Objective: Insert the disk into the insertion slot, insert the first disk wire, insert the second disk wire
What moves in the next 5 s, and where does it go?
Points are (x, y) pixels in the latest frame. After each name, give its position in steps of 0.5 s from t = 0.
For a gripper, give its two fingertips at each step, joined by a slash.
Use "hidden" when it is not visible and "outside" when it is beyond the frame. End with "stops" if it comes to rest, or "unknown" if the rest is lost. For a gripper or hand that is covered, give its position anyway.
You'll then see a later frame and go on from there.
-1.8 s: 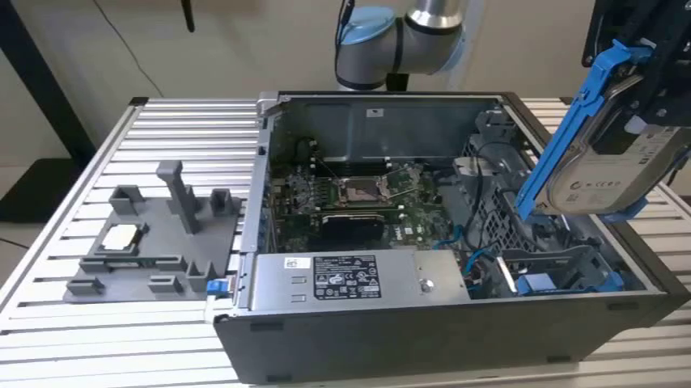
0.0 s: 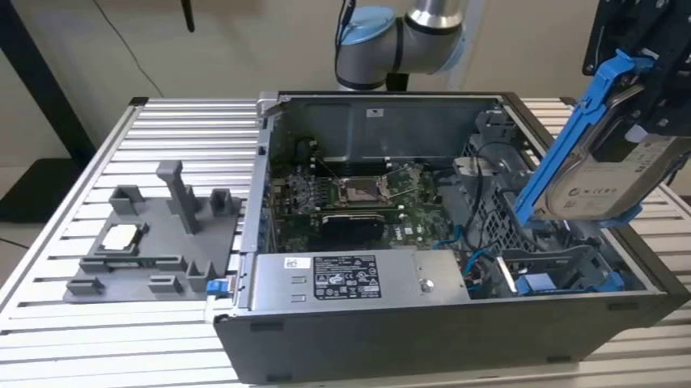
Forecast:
hard disk in blue caddy: (612, 152) (614, 157) (616, 161) (617, 166) (615, 174) (610, 181) (606, 188) (601, 194) (597, 199) (594, 204) (590, 208)
gripper: (587, 140)/(604, 157) (590, 144)/(608, 161) (592, 149)/(610, 167) (592, 154)/(610, 172) (589, 160)/(607, 178) (586, 167)/(604, 185) (583, 174)/(600, 192) (579, 179)/(596, 198) (576, 185)/(592, 203) (573, 190)/(588, 208) (571, 194)/(586, 213)

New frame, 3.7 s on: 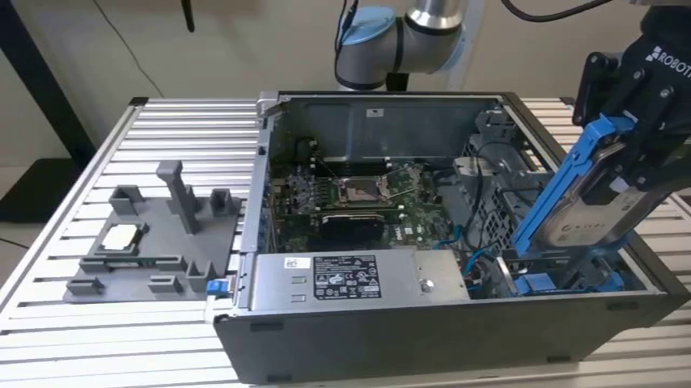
hard disk in blue caddy: (599, 196) (596, 201) (592, 206) (589, 210) (587, 213) (585, 216) (583, 218) (581, 220) (578, 223) (576, 226) (574, 228)
gripper: (578, 182)/(594, 200) (575, 187)/(590, 205) (572, 192)/(587, 210) (570, 196)/(585, 214) (569, 199)/(583, 217) (568, 202)/(582, 220) (567, 204)/(581, 222) (565, 206)/(579, 224) (562, 208)/(576, 226) (559, 213)/(572, 231) (557, 215)/(570, 233)

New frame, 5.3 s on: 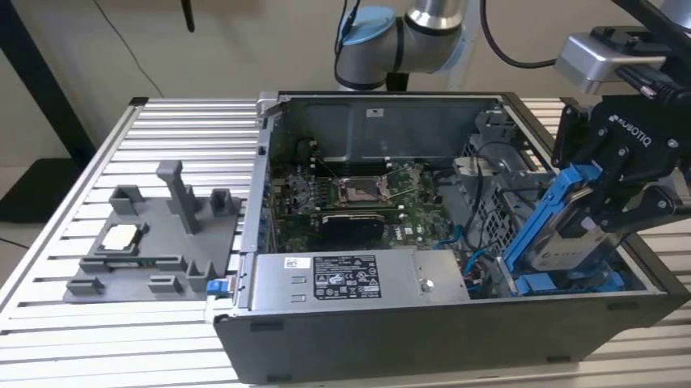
hard disk in blue caddy: (573, 230) (568, 238) (564, 246) (563, 246) (562, 245) (561, 245) (546, 272) (533, 291) stops
gripper: (557, 215)/(570, 233) (556, 214)/(571, 235) (553, 207)/(577, 240) (553, 207)/(577, 240) (556, 214)/(571, 235) (557, 216)/(570, 233) (556, 212)/(573, 236) (557, 210)/(574, 234) (558, 203)/(576, 226) (551, 193)/(568, 215) (547, 187)/(563, 208)

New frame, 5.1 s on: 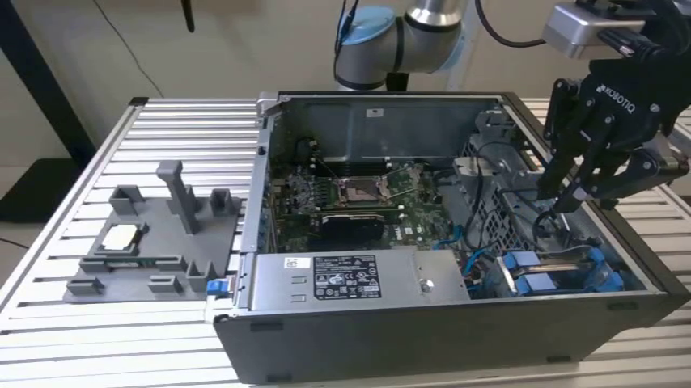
gripper: (547, 186)/(563, 207) (546, 184)/(562, 205) (544, 183)/(560, 203) (543, 182)/(558, 202) (543, 183)/(558, 203) (540, 183)/(555, 203) (540, 183)/(555, 203) (542, 186)/(553, 200) stops

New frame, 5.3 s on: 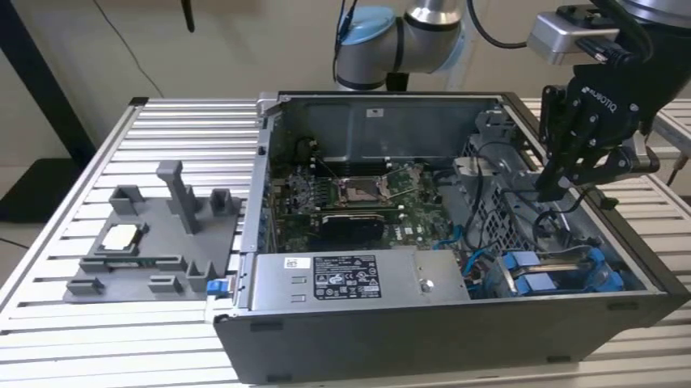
gripper: (545, 190)/(550, 196) (545, 190)/(550, 197) (547, 194)/(552, 200) (554, 201)/(559, 207) (563, 208)/(568, 214) (570, 213)/(575, 220) (575, 218)/(580, 225) (575, 220)/(580, 227) (573, 223)/(578, 230) stops

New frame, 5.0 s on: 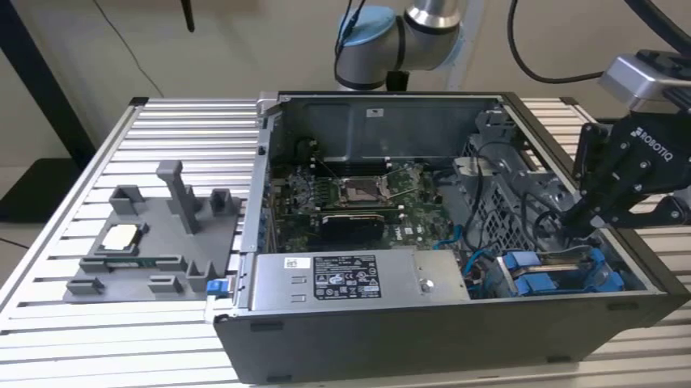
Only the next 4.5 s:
gripper: (571, 225)/(576, 232) (571, 225)/(576, 232) (571, 226)/(576, 233) (573, 228)/(578, 235) (574, 231)/(579, 238) (572, 235)/(577, 242) stops

